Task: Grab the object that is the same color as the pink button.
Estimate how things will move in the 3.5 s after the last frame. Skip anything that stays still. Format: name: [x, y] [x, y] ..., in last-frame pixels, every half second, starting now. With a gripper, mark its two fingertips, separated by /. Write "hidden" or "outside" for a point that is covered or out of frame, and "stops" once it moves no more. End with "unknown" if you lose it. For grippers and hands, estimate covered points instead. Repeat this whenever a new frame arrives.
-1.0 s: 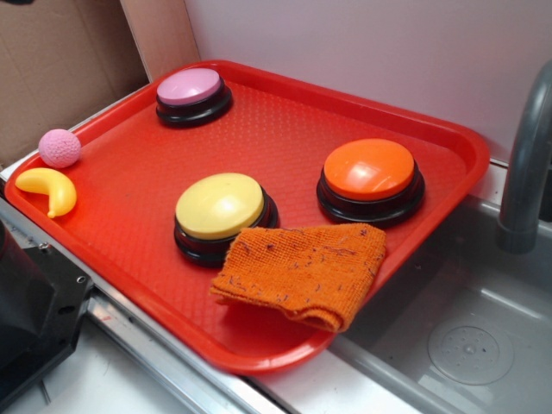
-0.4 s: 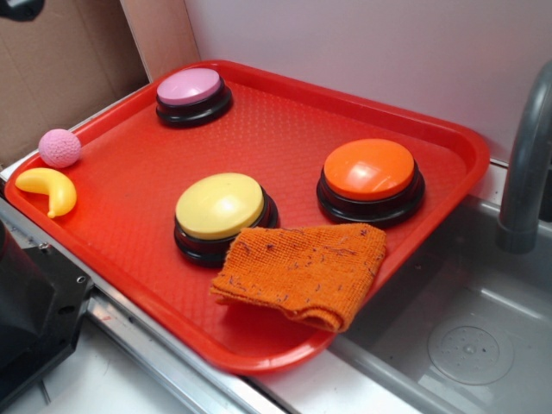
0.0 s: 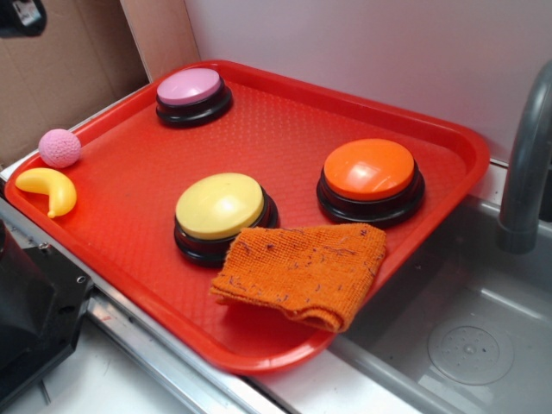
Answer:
pink dimpled ball: [60, 148] [60, 148] [60, 148] [60, 148] [59, 148] [59, 148] [67, 118] [89, 73]
robot's right gripper: outside/[35, 35] outside/[36, 84] [5, 125]/[70, 118] [28, 148]/[88, 144] [32, 157]/[91, 153] [44, 157]/[85, 154] [52, 131]/[87, 126] [76, 87]/[108, 83]

